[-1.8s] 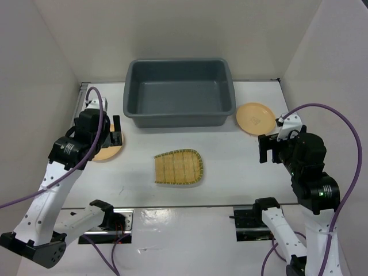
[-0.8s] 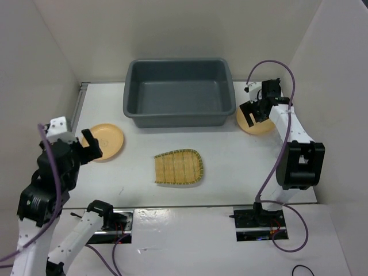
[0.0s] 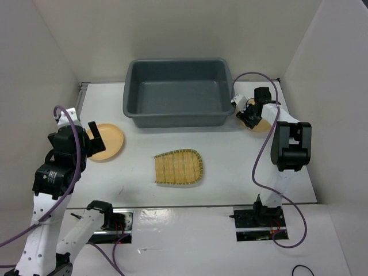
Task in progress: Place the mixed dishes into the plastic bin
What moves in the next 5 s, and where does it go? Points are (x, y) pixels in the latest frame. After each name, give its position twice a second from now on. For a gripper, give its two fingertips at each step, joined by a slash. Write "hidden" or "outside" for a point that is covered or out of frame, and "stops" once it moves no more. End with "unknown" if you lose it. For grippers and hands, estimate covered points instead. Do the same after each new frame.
gray plastic bin: (179, 93) (181, 93) (184, 93) (184, 91) (175, 92) (169, 94) (166, 91) (165, 94) stops
round orange plate: (257, 116) (254, 118) (251, 123) stops
robot's left gripper: (73, 145)/(97, 138) (66, 148)/(91, 139) (61, 151)/(85, 141) stops
robot's right gripper: (247, 127)/(251, 121) (244, 128)/(246, 124) (245, 132)/(254, 119) (247, 123)/(249, 121) (238, 126)/(240, 123) (230, 137)/(236, 124) (227, 128)/(235, 115) (236, 114)/(247, 99) (237, 136)/(245, 121) (240, 148)/(247, 136) (245, 141)/(248, 137)

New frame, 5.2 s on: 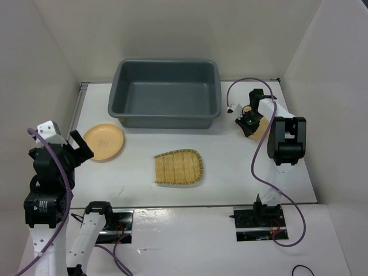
round orange plate: (255, 123) (258, 87) (205, 76) (195, 93) (193, 101) stops
round orange plate: (103, 141) (103, 141) (103, 141) (103, 141) (103, 141) (103, 141) (104, 141) (104, 133) (82, 86) (140, 47) (192, 83)
robot's left gripper: (59, 152)/(84, 142) (59, 152)/(84, 142) (62, 150)/(86, 140) (63, 149)/(87, 139) (64, 148)/(88, 139) (78, 143)/(94, 130) (86, 163)/(97, 148) (97, 154)/(97, 154) (67, 104)/(67, 104) (130, 61)/(130, 61) (176, 93)/(176, 93)
robot's right gripper: (246, 136)/(246, 136) (246, 95)/(246, 95) (201, 67)/(201, 67) (189, 104)/(189, 104) (187, 107)/(193, 98) (189, 82)/(201, 67) (186, 84)/(199, 69) (183, 88)/(194, 73) (184, 85)/(196, 70) (193, 72)/(209, 58) (208, 59)/(227, 46)

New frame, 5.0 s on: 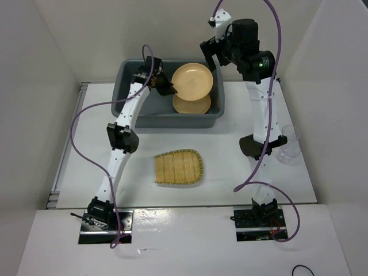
round orange plate: (192, 82) (190, 95) (191, 100) stops
woven bamboo tray: (178, 167) (178, 167) (178, 167) (178, 167) (178, 167) (178, 167) (178, 167) (178, 167) (178, 167) (175, 170) (182, 187)
robot's left gripper: (175, 92)/(175, 92) (174, 104)/(175, 104) (166, 103)/(180, 94) (96, 82)/(118, 70) (59, 162)/(78, 146) (56, 149)/(80, 137) (56, 151)/(81, 141) (49, 157)/(73, 146) stops
robot's right gripper: (207, 59)/(226, 46) (212, 58)/(232, 46) (209, 61)/(227, 48) (197, 107)/(207, 96) (215, 144)/(224, 136) (215, 162)/(223, 151) (198, 168)/(205, 152) (192, 165)/(201, 153) (193, 169)/(202, 158) (195, 169)/(198, 165) (194, 167)/(194, 167)

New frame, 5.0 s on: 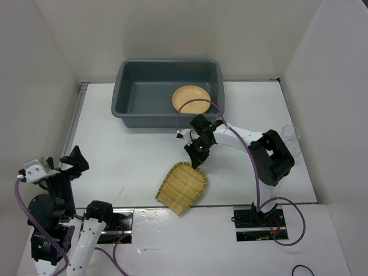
gray plastic bin: (168, 94) (168, 94) (168, 94) (168, 94) (168, 94) (168, 94) (168, 94) (168, 94) (177, 93) stops
round orange plate: (191, 102) (191, 102) (191, 102) (191, 102) (191, 102) (191, 102) (192, 102) (194, 101) (200, 99) stops
round orange plate: (191, 100) (191, 100) (191, 100) (191, 100) (191, 100) (191, 100) (192, 100) (195, 100) (200, 97) stops
woven bamboo tray: (182, 187) (183, 187) (183, 186) (179, 155) (166, 115) (168, 85) (182, 88) (189, 95) (198, 97) stops
robot's left gripper: (51, 156)/(76, 145) (51, 156)/(76, 145) (51, 156)/(76, 145) (52, 155)/(77, 145) (52, 155)/(77, 145) (52, 156)/(76, 145) (52, 155)/(76, 145) (56, 152)/(80, 141) (58, 149)/(83, 139) (60, 148)/(85, 138) (78, 140)/(101, 134)
robot's right gripper: (194, 167)/(194, 167) (193, 171)/(199, 165) (194, 170)/(194, 170) (188, 137)/(188, 137) (171, 102)/(172, 101) (178, 71)/(179, 71) (192, 76)/(193, 76) (202, 86)/(202, 85) (201, 82)/(215, 80) (202, 80)/(216, 77) (237, 80)/(257, 74)

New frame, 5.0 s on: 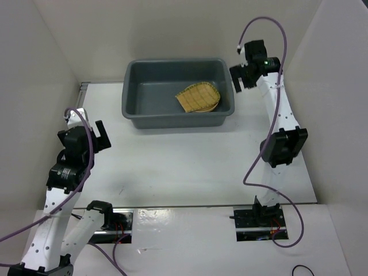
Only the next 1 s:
robot's right gripper: (240, 90)/(260, 84) (258, 134)/(277, 128) (268, 135)/(287, 131)

